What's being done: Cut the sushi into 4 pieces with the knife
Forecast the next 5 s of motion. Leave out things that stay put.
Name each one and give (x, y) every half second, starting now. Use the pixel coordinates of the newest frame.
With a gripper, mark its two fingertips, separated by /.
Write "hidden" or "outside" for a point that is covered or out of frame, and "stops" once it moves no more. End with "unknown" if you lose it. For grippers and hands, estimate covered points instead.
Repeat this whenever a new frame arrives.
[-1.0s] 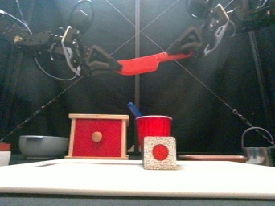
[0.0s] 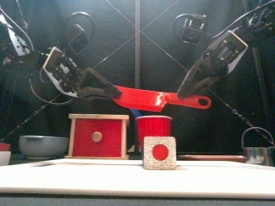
red plastic knife: (156, 99) (156, 111) (160, 123) (162, 132) (163, 142) (165, 148) (167, 137) (165, 115) (167, 121) (169, 130) (174, 145)
robot's left gripper: (112, 86)/(111, 84) (107, 98)/(106, 97) (108, 109)/(107, 108) (109, 114)/(108, 113) (109, 130)/(108, 130) (109, 142)/(108, 142) (118, 123)/(117, 122) (111, 97)/(110, 96) (110, 112)/(109, 111) (109, 119)/(108, 118) (108, 148)/(107, 148)
robot's right gripper: (182, 85)/(181, 86) (183, 92)/(182, 93) (184, 101)/(184, 102) (187, 106)/(186, 107) (189, 125)/(188, 126) (188, 129)/(187, 130) (186, 115)/(185, 116) (188, 95)/(187, 96) (191, 101)/(190, 102) (194, 110)/(193, 111) (199, 130)/(198, 131)

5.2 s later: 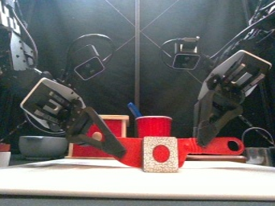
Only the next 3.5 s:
red plastic knife: (176, 151) (173, 143) (173, 119) (174, 126) (175, 141) (177, 151) (178, 151) (176, 146)
robot's left gripper: (111, 148)/(110, 148) (119, 133)/(118, 132) (115, 99)/(113, 97) (110, 109)/(108, 107) (106, 122)/(104, 121) (104, 151)/(102, 151) (115, 143)/(113, 143) (118, 129)/(116, 128)
robot's right gripper: (198, 130)/(197, 131) (191, 125)/(191, 125) (192, 96)/(192, 97) (197, 101)/(196, 102) (197, 113)/(196, 114) (202, 129)/(201, 129) (197, 127)/(196, 128) (194, 124)/(193, 125)

